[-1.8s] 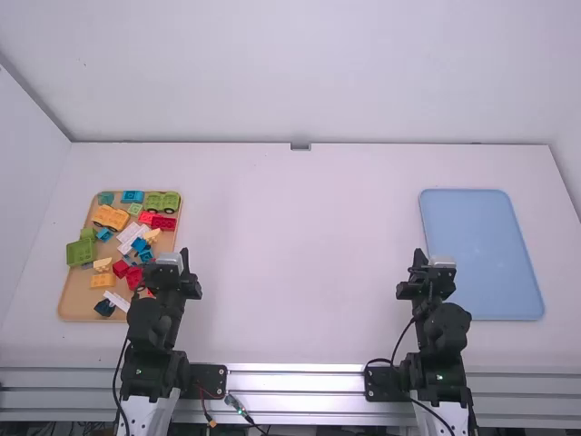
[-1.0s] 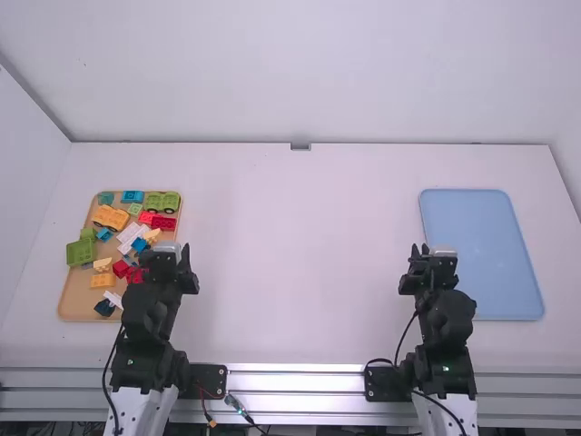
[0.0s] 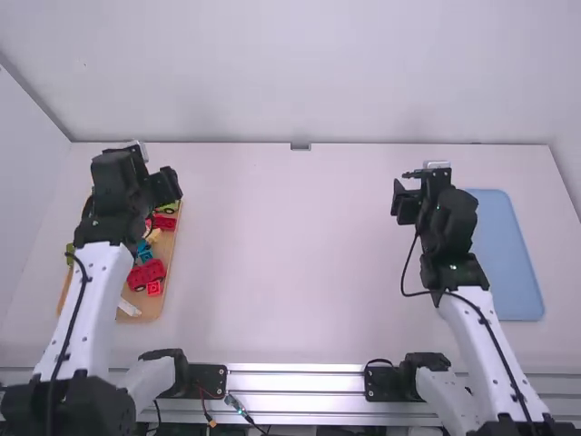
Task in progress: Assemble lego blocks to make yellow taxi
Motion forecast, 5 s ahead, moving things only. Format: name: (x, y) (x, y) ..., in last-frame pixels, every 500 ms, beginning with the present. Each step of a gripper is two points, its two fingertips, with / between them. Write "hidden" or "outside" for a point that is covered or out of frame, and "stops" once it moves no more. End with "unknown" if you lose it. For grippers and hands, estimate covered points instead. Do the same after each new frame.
yellow wheeled lego car base: hidden (110, 218) (110, 218) (110, 218) (110, 218) (111, 218) (111, 217) (111, 202) (182, 214) (272, 234) (290, 253)
robot's left gripper: (144, 182)/(173, 173) (115, 163)/(147, 142) (107, 203)/(131, 177) (104, 220)/(122, 198) (106, 226)/(123, 207) (109, 229)/(125, 209) (112, 227)/(124, 213) (105, 217)/(119, 204) (159, 182)/(178, 176) (264, 213)/(275, 230) (283, 252)/(283, 271)
robot's right gripper: (394, 179)/(427, 176) (383, 155)/(423, 152) (379, 152)/(420, 149) (379, 152)/(420, 149) (379, 152)/(420, 149) (379, 152)/(420, 149) (379, 152)/(420, 149) (379, 152)/(420, 149) (379, 156)/(419, 153) stops

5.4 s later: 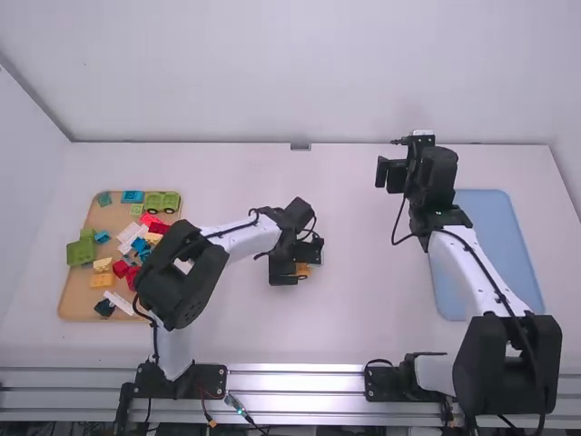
robot's left gripper: (285, 249)/(286, 282) (280, 225)/(287, 259) (174, 184)/(211, 188) (92, 251)/(122, 224) (88, 272)/(108, 243) (100, 271)/(116, 236) (101, 272)/(108, 248) (98, 271)/(104, 247) (104, 270)/(110, 249) (111, 272)/(115, 254) (110, 271)/(112, 255)

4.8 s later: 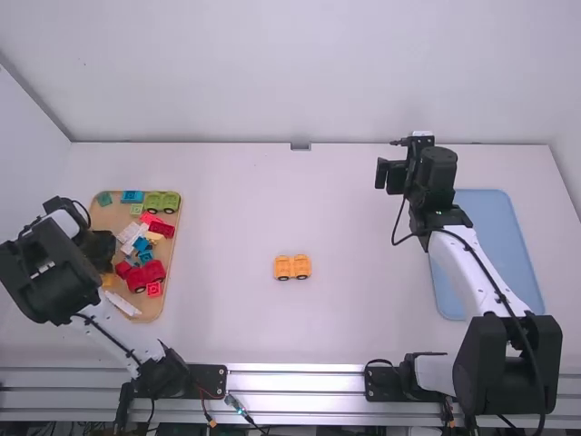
small pale yellow lego brick: hidden hidden hidden hidden (129, 221) (261, 192) (280, 186) (292, 188) (297, 188) stops
robot's left gripper: (110, 270)/(112, 255) (111, 268)/(112, 259) (111, 267)/(112, 261) (104, 252)/(106, 245) (125, 181)/(132, 176) (250, 195)/(257, 199) (273, 192)/(278, 196) (287, 193)/(292, 198) (293, 188)/(297, 194) stops
robot's right gripper: (378, 159)/(418, 156) (378, 160)/(418, 157) (378, 160)/(418, 157) (372, 154)/(410, 152) (358, 154)/(393, 148) (321, 172)/(338, 167) (298, 184)/(311, 178) (299, 184)/(310, 180) (296, 186)/(306, 184) (292, 189)/(299, 187) (294, 189)/(300, 188)

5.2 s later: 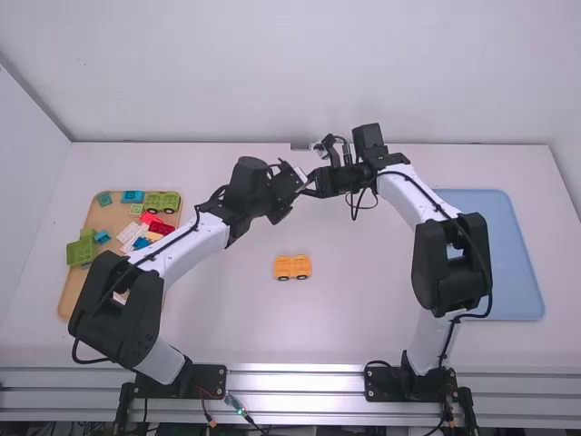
small pale yellow lego brick: (297, 187) (295, 185) (297, 196) (297, 205) (291, 211) (291, 211) (293, 209) (284, 221) (257, 244) (253, 260) (254, 269)
robot's left gripper: (292, 187)/(296, 193) (280, 178)/(304, 207) (262, 173)/(280, 200) (283, 193)/(288, 220) (288, 200)/(290, 224) (291, 205)/(293, 224) (291, 210)/(291, 215) (286, 211)/(288, 218) (252, 238)/(253, 247) (243, 263)/(244, 272) (248, 267)/(249, 276)
robot's right gripper: (295, 189)/(300, 188) (297, 184)/(303, 182) (307, 197)/(312, 191) (294, 211)/(294, 201) (294, 214)/(293, 205) (294, 215)/(293, 205) (295, 214)/(295, 204) (295, 226)/(292, 194) (313, 196)/(319, 167) stops

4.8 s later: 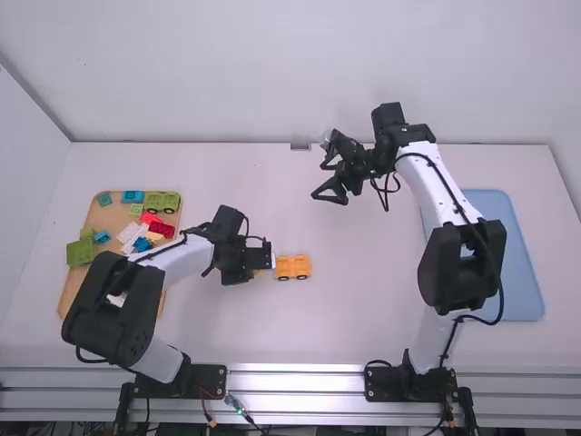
small pale yellow lego brick: (255, 269) (252, 269) (252, 268) (252, 268) (252, 268) (252, 267) (253, 265) (253, 263) (260, 259) (276, 260) (279, 260)
robot's left gripper: (250, 266)/(250, 275) (245, 253)/(249, 287) (248, 232)/(250, 267) (241, 231)/(247, 266) (243, 239)/(250, 274) (250, 251)/(253, 279) (253, 259)/(254, 271) (254, 261)/(254, 269) (259, 257)/(259, 266) (277, 255)/(277, 264) (278, 256)/(278, 266)
robot's right gripper: (313, 195)/(320, 168) (313, 195)/(320, 168) (313, 196)/(321, 168) (316, 192)/(325, 163) (310, 241)/(307, 208) (306, 251)/(304, 218) (304, 252)/(302, 219) (304, 253)/(302, 221) (304, 266)/(300, 232) (295, 280)/(299, 246) (297, 280)/(299, 247)

